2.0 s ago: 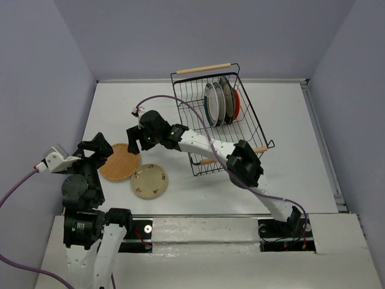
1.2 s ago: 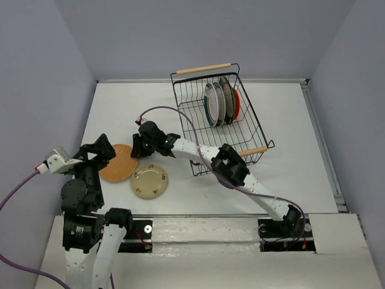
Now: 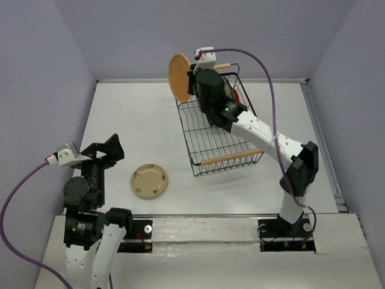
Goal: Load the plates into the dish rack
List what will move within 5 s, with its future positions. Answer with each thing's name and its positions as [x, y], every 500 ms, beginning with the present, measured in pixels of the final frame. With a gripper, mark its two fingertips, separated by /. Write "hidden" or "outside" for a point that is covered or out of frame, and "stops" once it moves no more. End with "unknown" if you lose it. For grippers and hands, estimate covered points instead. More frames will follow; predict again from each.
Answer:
orange woven plate: [180, 78] [192, 95] [202, 109] stops
beige patterned plate: [149, 181] [149, 181] [149, 181] [149, 181] [149, 181] [149, 181] [149, 181] [150, 180] [152, 173] [153, 169] [153, 169]
robot's left gripper: [95, 142]/[115, 134] [100, 141]/[121, 133] [101, 140]/[122, 134] [104, 139]/[125, 132] [118, 140]/[137, 133] [131, 165]/[146, 153] [149, 173]/[151, 171] [154, 167]/[154, 167] [150, 145]/[150, 145] [133, 147]/[142, 140] [132, 172]/[145, 160]
robot's right gripper: [189, 75]/[189, 75] [208, 95]/[208, 95] [205, 99]/[205, 99] [199, 98]/[210, 95] [194, 91]/[211, 86] [194, 114]/[210, 109] [197, 116]/[212, 111] [202, 118]/[217, 113] [205, 124]/[219, 120] stops

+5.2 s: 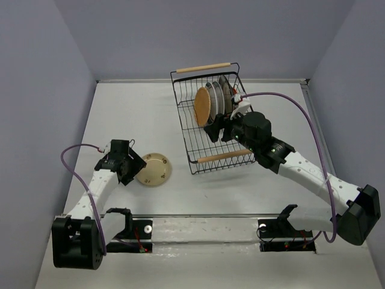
beige patterned plate: [153, 169] [154, 169] [154, 152] [151, 125] [164, 122] [180, 100] [191, 92] [192, 102] [191, 107] [190, 109] [190, 110]
robot's left gripper: [132, 177]/[144, 166] [138, 179]/[144, 172] [143, 164]/[143, 164] [133, 134]/[133, 134] [145, 125]/[145, 125] [138, 130]/[152, 130] [128, 134]/[147, 134] [132, 136]/[151, 136] stops
robot's right gripper: [205, 126]/[218, 122] [205, 126]/[219, 121] [203, 126]/[217, 121] [188, 123]/[202, 114] [177, 130]/[188, 120] [186, 112]/[187, 112] [207, 95]/[208, 94] [200, 106]/[200, 106] [198, 115]/[199, 115] [193, 116]/[199, 116] [192, 113]/[207, 112]

